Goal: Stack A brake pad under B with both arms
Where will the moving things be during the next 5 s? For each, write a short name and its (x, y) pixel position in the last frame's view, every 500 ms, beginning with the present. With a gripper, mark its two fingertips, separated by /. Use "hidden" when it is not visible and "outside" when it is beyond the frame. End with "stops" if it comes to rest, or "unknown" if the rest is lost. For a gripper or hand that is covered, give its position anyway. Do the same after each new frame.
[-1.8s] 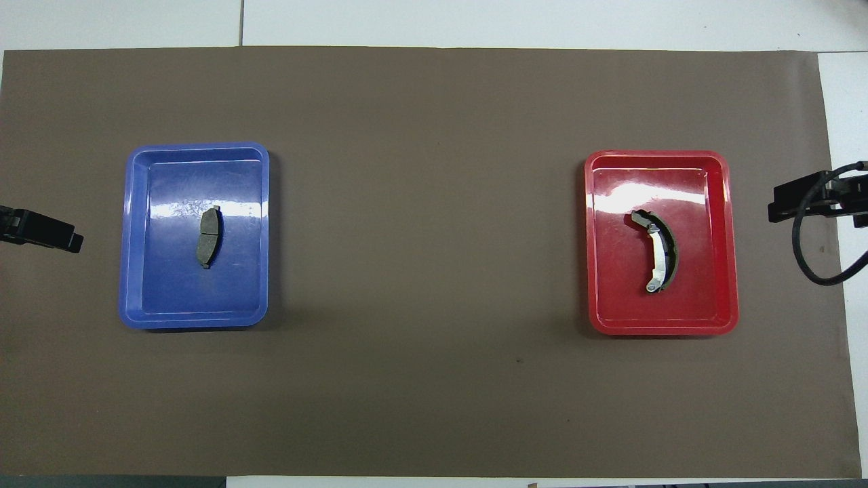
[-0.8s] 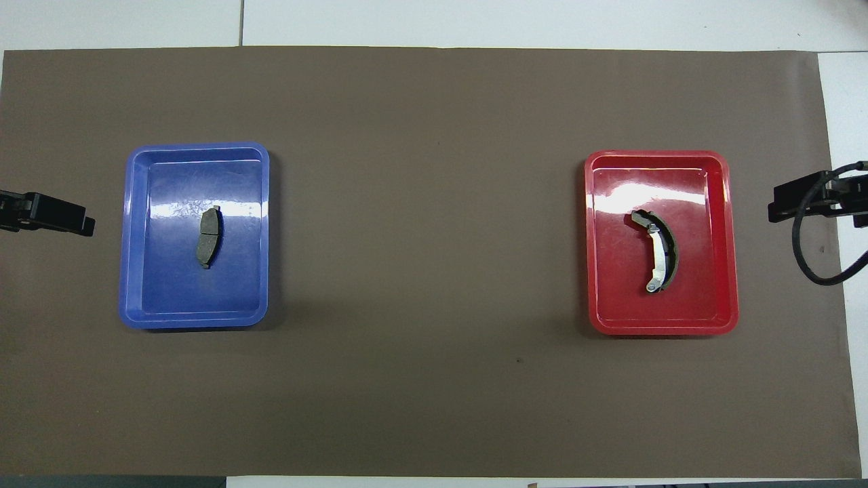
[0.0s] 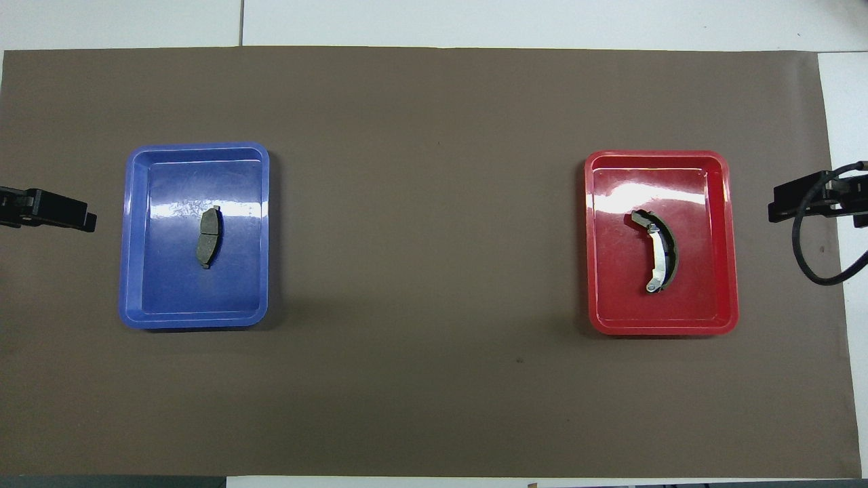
dark grey brake pad: (209, 237) (209, 237) (209, 237) (209, 237) (209, 237) (209, 237) (211, 228) (247, 217) (325, 222) (383, 239) (387, 238)
robot's left gripper: (82, 221)/(12, 218) (91, 215)/(21, 212) (142, 217)/(80, 211) (204, 222)/(154, 216) (225, 220)/(182, 216) (227, 236)/(185, 233) (217, 237)/(198, 236) (248, 211)/(228, 206) (330, 218)/(310, 214) (391, 239)/(372, 236) (395, 237)/(376, 234)
robot's right gripper: (858, 217)/(777, 212) (858, 217)/(777, 212) (858, 217)/(777, 212) (858, 217)/(777, 212) (810, 210)/(739, 206) (719, 220)/(665, 221) (685, 236)/(637, 241) (680, 237)/(634, 243) (664, 239)/(644, 243) (665, 238)/(645, 243) (682, 222)/(661, 227)

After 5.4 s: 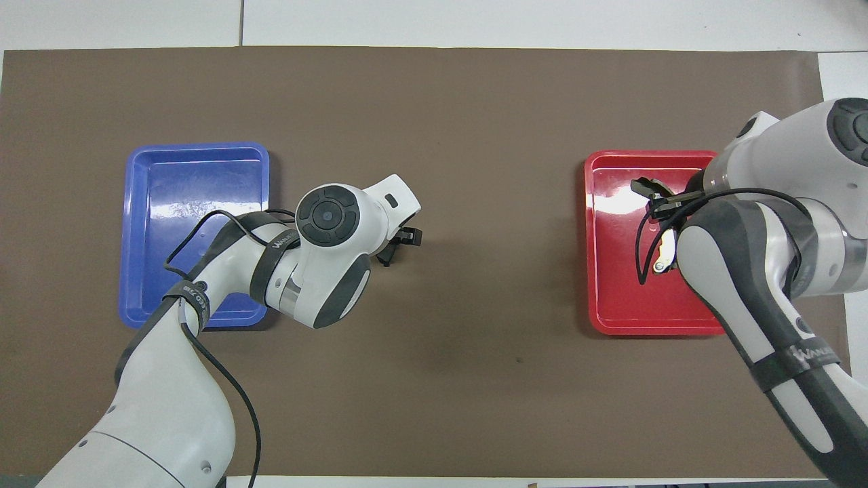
curved silver brake shoe: (662, 225) hidden hidden hidden hidden hidden hidden hidden hidden hidden (384, 230)
robot's left gripper: (403, 232)/(360, 227) (331, 205)/(279, 196) (179, 214)/(125, 200) (93, 255)/(32, 241) (74, 269)/(12, 256) stops
robot's right gripper: (677, 211)/(654, 216) (565, 217)/(542, 217) (472, 223)/(450, 222) (434, 228)/(413, 228) (418, 238)/(398, 238) (409, 236)/(388, 237) (407, 232)/(386, 233) (402, 217)/(382, 217) (403, 218)/(382, 219) (408, 221)/(373, 223) (442, 207)/(392, 206)

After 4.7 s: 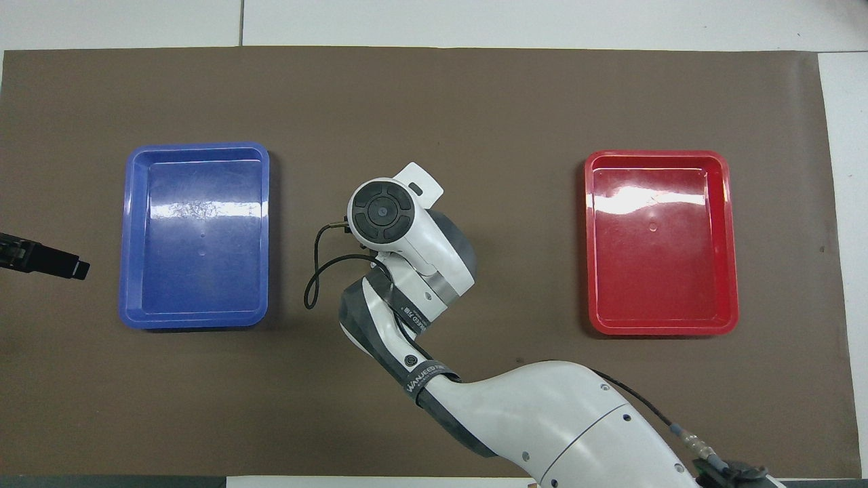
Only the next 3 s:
robot's right gripper: (414, 223)/(368, 225) (504, 172)/(449, 164) (678, 143)/(615, 128) (830, 183)/(752, 168) (845, 203)/(766, 191) (834, 210)/(754, 200) (841, 210)/(761, 199)

